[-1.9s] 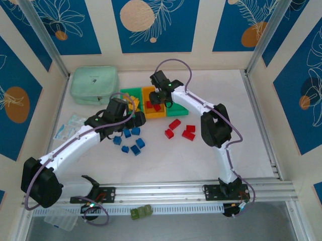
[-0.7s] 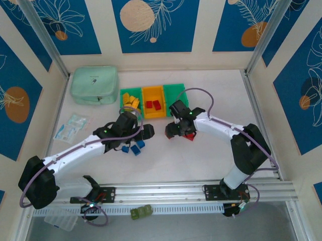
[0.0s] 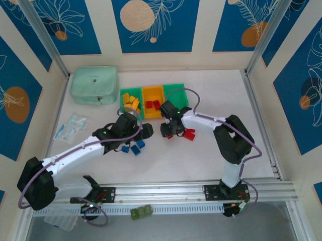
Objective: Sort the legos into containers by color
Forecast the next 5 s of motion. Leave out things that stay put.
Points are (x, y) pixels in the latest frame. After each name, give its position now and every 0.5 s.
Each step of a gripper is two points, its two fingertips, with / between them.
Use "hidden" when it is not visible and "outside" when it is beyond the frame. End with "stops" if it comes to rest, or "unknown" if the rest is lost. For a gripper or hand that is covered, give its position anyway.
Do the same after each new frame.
red lego brick: (169, 134) (169, 134) (160, 118) (150, 101) (148, 99) stops
robot's left gripper: (134, 134)/(150, 130) (133, 134)/(149, 129) (127, 129)/(144, 126) (123, 123)/(140, 119) (126, 124)/(142, 120) (133, 132)/(149, 129) (137, 133)/(153, 130) (135, 133)/(151, 129) (134, 133)/(150, 129) (131, 133)/(147, 129) (122, 130)/(138, 125)
robot's right gripper: (166, 133)/(173, 131) (167, 134)/(172, 132) (158, 115)/(163, 113) (149, 101)/(157, 99) (157, 106)/(167, 103) (172, 127)/(184, 124) (173, 130)/(186, 126) (170, 127)/(183, 122) (170, 125)/(181, 120) (169, 128)/(178, 124) (157, 113)/(167, 109)

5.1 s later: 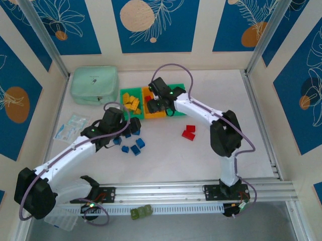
long red lego brick: (188, 135) (188, 135) (188, 135) (188, 135) (188, 135) (188, 135) hidden hidden hidden hidden (157, 100)
robot's left gripper: (120, 129)/(137, 123) (121, 123)/(137, 118) (124, 123)/(140, 119) (134, 130)/(150, 127) (140, 134)/(156, 131) (140, 134)/(156, 131) (140, 132)/(156, 130) (131, 127)/(148, 124) (119, 125)/(135, 120) (120, 126)/(136, 121) (125, 127)/(141, 122)
robot's right gripper: (153, 107)/(163, 104) (148, 98)/(160, 94) (156, 105)/(169, 101) (179, 122)/(195, 123) (182, 134)/(199, 137) (182, 134)/(196, 138) (183, 135)/(194, 137) (169, 123)/(180, 123) (152, 106)/(163, 104) (150, 99)/(164, 97) (168, 107)/(184, 106)

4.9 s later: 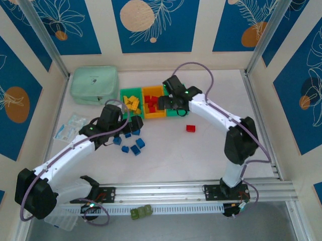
red lego brick: (191, 129) (191, 129) (191, 129) (190, 129) hidden hidden (156, 107) hidden hidden (158, 109) (158, 109)
robot's left gripper: (124, 127)/(140, 122) (136, 131)/(152, 128) (141, 133)/(156, 130) (142, 131)/(157, 128) (139, 130)/(155, 126) (125, 124)/(141, 119) (121, 125)/(137, 119) (118, 129)/(134, 123) (114, 139)/(129, 132) (109, 142)/(124, 134) (108, 143)/(124, 135)
robot's right gripper: (164, 105)/(179, 104) (184, 126)/(200, 128) (185, 129)/(198, 130) (187, 127)/(195, 127) (177, 119)/(185, 118) (157, 104)/(165, 102) (153, 103)/(164, 100) (154, 119)/(166, 115) (147, 139)/(159, 134) (139, 145)/(150, 139) (137, 143)/(146, 139)

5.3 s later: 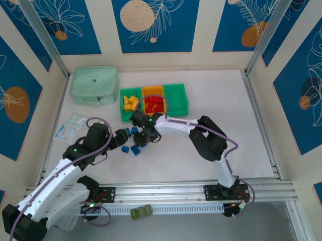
blue lego brick: (142, 143) (148, 142) (160, 123) (172, 104) hidden hidden (174, 101) stops
robot's left gripper: (109, 143)/(124, 135) (111, 143)/(127, 135) (119, 139)/(134, 132) (134, 132)/(149, 127) (137, 125)/(153, 121) (132, 123)/(148, 119) (117, 133)/(134, 128) (107, 141)/(124, 135) (104, 145)/(121, 137) stops
robot's right gripper: (140, 143)/(146, 140) (147, 141)/(151, 139) (164, 119)/(169, 118) (174, 101)/(179, 101) (173, 95)/(180, 95) (166, 105)/(176, 103) (150, 130)/(160, 125) (138, 149)/(148, 143) (135, 155)/(146, 149) (136, 154)/(145, 148) (138, 150)/(143, 147)

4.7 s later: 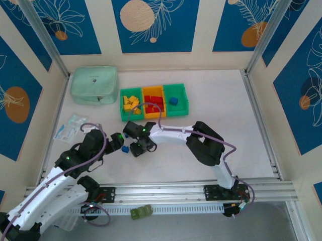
robot's left gripper: (103, 145)/(119, 137) (104, 145)/(120, 137) (114, 141)/(130, 135) (129, 132)/(145, 127) (133, 125)/(149, 121) (129, 123)/(145, 118) (117, 131)/(133, 126) (107, 136)/(124, 130) (104, 139)/(121, 132) stops
robot's right gripper: (137, 152)/(144, 148) (139, 150)/(144, 147) (155, 134)/(159, 132) (173, 109)/(178, 109) (171, 101)/(180, 101) (168, 107)/(177, 106) (151, 127)/(162, 124) (137, 134)/(148, 129) (135, 134)/(145, 128) (135, 131)/(142, 126) (142, 134)/(146, 131)

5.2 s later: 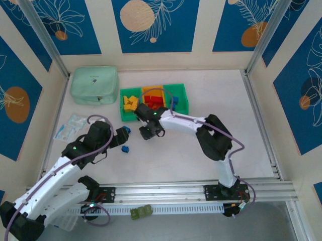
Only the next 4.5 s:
robot's left gripper: (107, 139)/(124, 133) (123, 133)/(139, 127) (137, 125)/(153, 121) (138, 123)/(153, 119) (127, 125)/(143, 121) (108, 140)/(124, 133) (100, 144)/(117, 137) (99, 144)/(116, 137) (99, 144)/(116, 137) (105, 140)/(123, 134)
robot's right gripper: (147, 135)/(152, 132) (172, 112)/(177, 111) (178, 93)/(184, 93) (177, 94)/(186, 94) (159, 113)/(170, 111) (134, 132)/(146, 127) (124, 133)/(135, 126) (125, 134)/(133, 128) (127, 133)/(131, 130) (142, 131)/(147, 128)

